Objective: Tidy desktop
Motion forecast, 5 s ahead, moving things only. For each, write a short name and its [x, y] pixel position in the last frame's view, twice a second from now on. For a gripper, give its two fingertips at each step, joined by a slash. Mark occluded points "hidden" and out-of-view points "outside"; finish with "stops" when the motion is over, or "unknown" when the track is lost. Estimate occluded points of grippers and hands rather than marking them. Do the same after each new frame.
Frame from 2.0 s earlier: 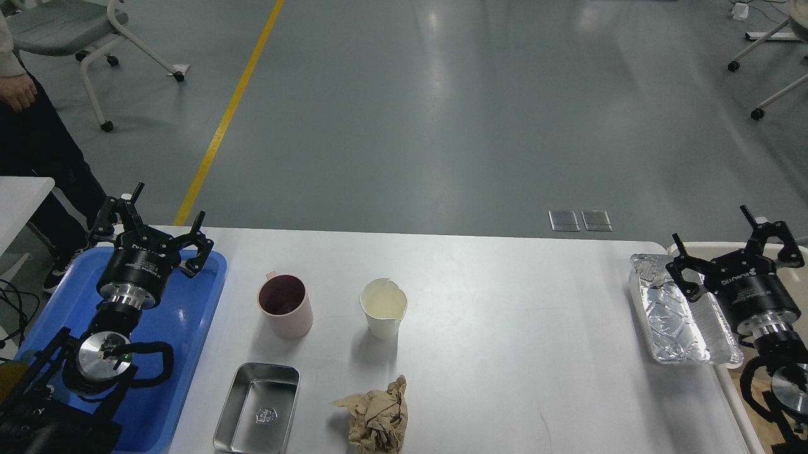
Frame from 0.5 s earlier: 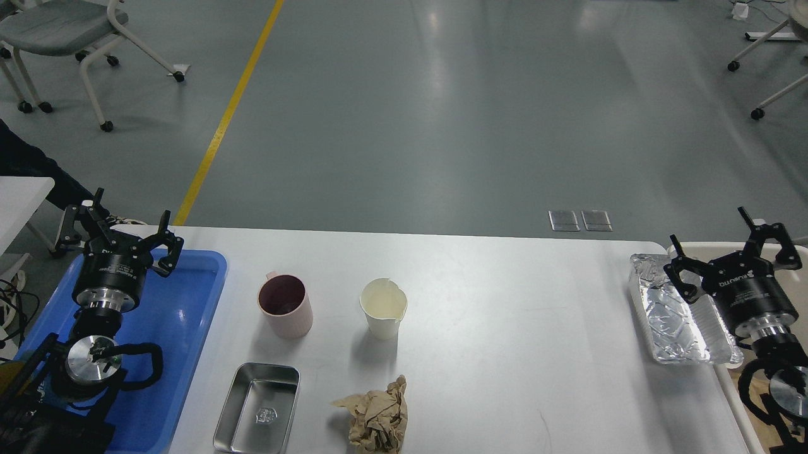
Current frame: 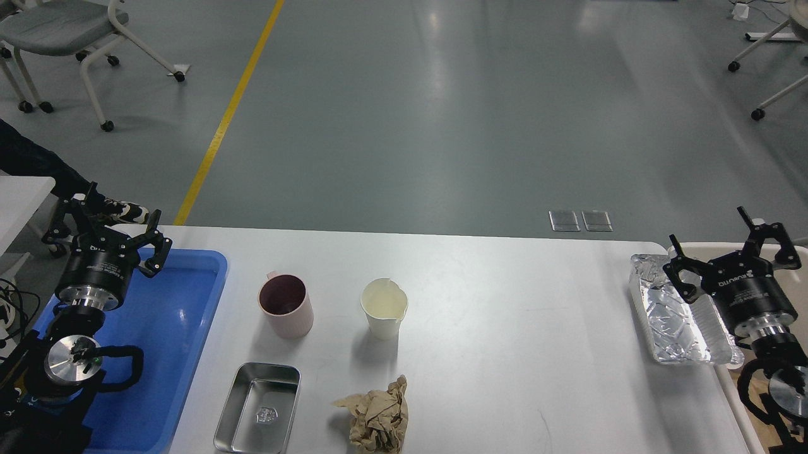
robot's left gripper: [99, 184]/[156, 210] [110, 197]/[146, 237] [118, 192]/[133, 238] [62, 187]/[55, 234] [47, 183]/[28, 227] [66, 195]/[45, 237] [168, 240]/[140, 271] [250, 266]/[222, 293] [275, 287]/[250, 306] [269, 291]/[246, 308] [276, 301]/[263, 310]
robot's right gripper: [736, 203]/[674, 229] [734, 203]/[673, 229] [723, 202]/[664, 230] [715, 203]/[658, 233] [714, 206]/[658, 236] stops

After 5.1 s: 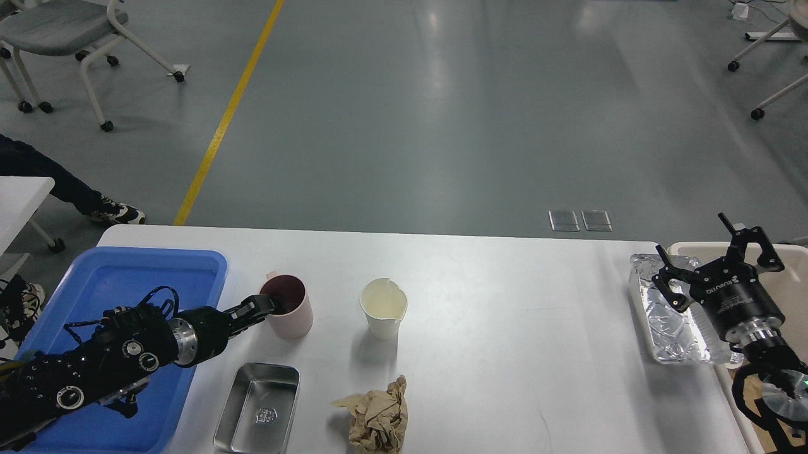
pink HOME mug: [285, 305] [295, 313] [294, 303] [257, 295] [179, 299] [101, 304] [94, 358] [97, 377] [103, 398] [105, 406] [105, 406]
robot's left gripper: [276, 302]/[264, 311] [271, 313]/[268, 315] [266, 310]/[266, 310] [241, 278]/[241, 278] [103, 261]/[103, 261] [51, 300]/[51, 300] [50, 370]/[50, 370] [60, 383]/[60, 383] [69, 400]/[56, 406] [98, 386]/[57, 406] [84, 315]/[43, 335]
robot's right gripper: [717, 210]/[661, 239] [717, 212]/[661, 241] [716, 211]/[661, 241] [716, 211]/[660, 240] [716, 209]/[660, 238] [707, 209]/[652, 239] [694, 210]/[641, 240] [691, 211]/[638, 242] stops

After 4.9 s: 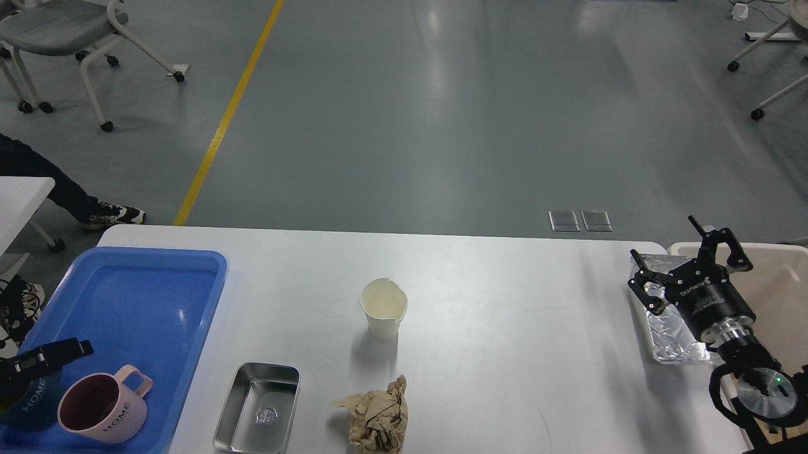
small stainless steel tray: [258, 409] [258, 409] [258, 409] [258, 409] [258, 409] [258, 409] [258, 409] [258, 409] [258, 409] [255, 376] [237, 333]
robot's left gripper: [87, 339]/[46, 359] [82, 275]/[42, 294] [104, 224]/[68, 243] [109, 232]/[73, 250] [181, 256]/[149, 275] [233, 319]/[200, 333] [256, 362]/[223, 373] [247, 377]/[220, 385] [238, 397]/[234, 398] [239, 392]/[239, 392] [219, 329]/[219, 329]

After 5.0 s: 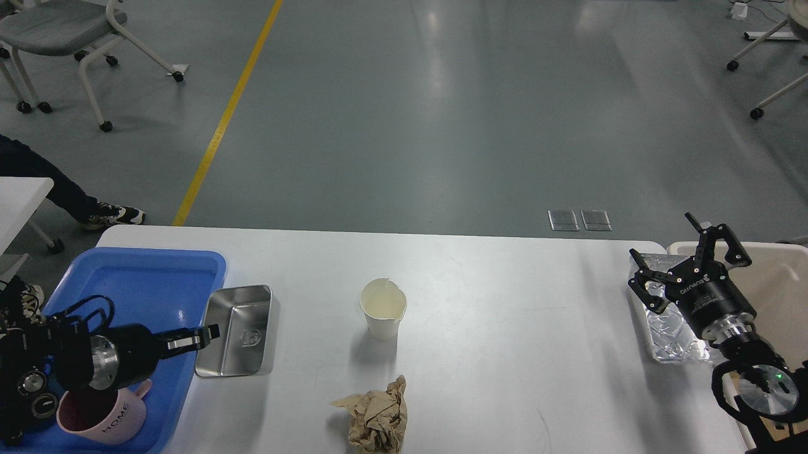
small stainless steel tray: [236, 332] [165, 298] [134, 295] [127, 302] [146, 297] [165, 301] stops
robot's left gripper: [217, 328]/[217, 328] [127, 291]/[127, 291] [98, 297]/[97, 298] [101, 308]/[99, 308] [123, 302]/[121, 304] [149, 302]/[124, 315] [129, 239]/[97, 273] [93, 174]/[112, 222] [100, 127]/[138, 172] [166, 168]/[214, 196] [177, 186]/[225, 212]
robot's right gripper: [684, 210]/[633, 243] [678, 212]/[629, 245] [678, 214]/[630, 248] [681, 216]/[632, 249] [681, 216]/[632, 249] [681, 217]/[632, 250] [680, 216]/[632, 250] [680, 216]/[632, 249] [681, 213]/[632, 247] [637, 182]/[618, 225] [610, 245]/[640, 268]

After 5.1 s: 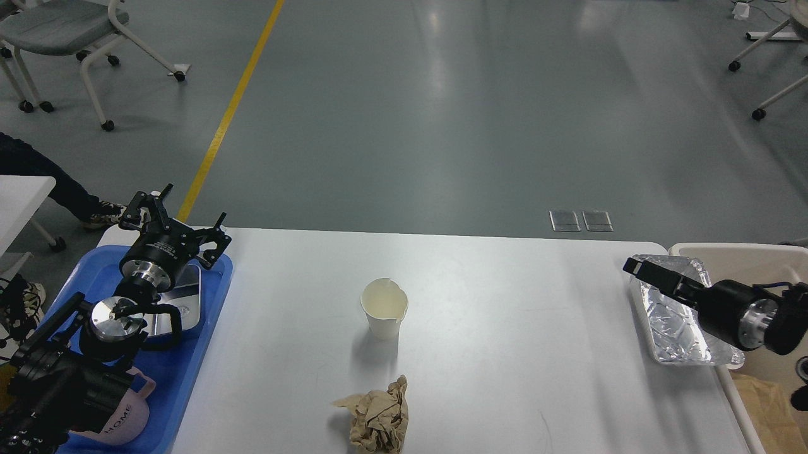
robot's left gripper: [177, 188]/[224, 214] [183, 202]/[229, 228] [181, 205]/[226, 230] [184, 204]/[229, 229] [191, 206]/[235, 232] [191, 209]/[235, 236] [192, 212]/[235, 239] [191, 214]/[235, 241] [191, 218]/[234, 244] stops
robot's right gripper: [623, 258]/[659, 276] [719, 277]/[775, 280] [758, 278]/outside [776, 329]/outside [719, 329]/[776, 339] [719, 335]/[745, 381] [718, 333]/[727, 384] [698, 324]/[706, 373] [686, 321]/[693, 369] [679, 331]/[682, 353] [674, 346]/[674, 346]

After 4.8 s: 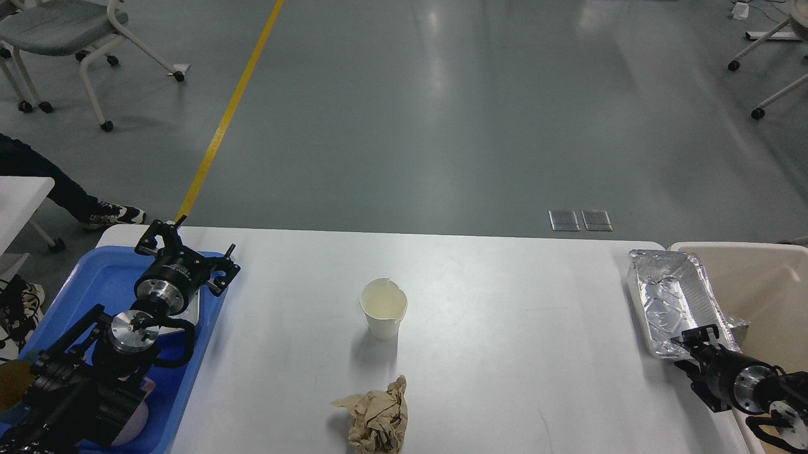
aluminium foil tray: [680, 305] [671, 300] [662, 291] [682, 302] [664, 319] [579, 304] [494, 289] [479, 319] [477, 346] [483, 344] [490, 341]
robot's left gripper: [189, 220]/[233, 246] [189, 222]/[232, 248] [188, 222]/[230, 249] [188, 223]/[228, 253] [182, 228]/[220, 259] [182, 211]/[224, 240] [182, 215]/[223, 245] [184, 211]/[221, 244] [225, 212]/[252, 250] [237, 223]/[241, 268] [137, 248]/[120, 292]
robot's right gripper: [674, 344]/[675, 349] [676, 342]/[676, 342] [671, 339]/[671, 339] [730, 332]/[730, 332] [740, 348]/[740, 348] [616, 307]/[616, 307] [531, 292]/[531, 292] [526, 335]/[526, 335] [524, 346]/[524, 346] [530, 343]/[530, 343] [538, 340]/[538, 340]

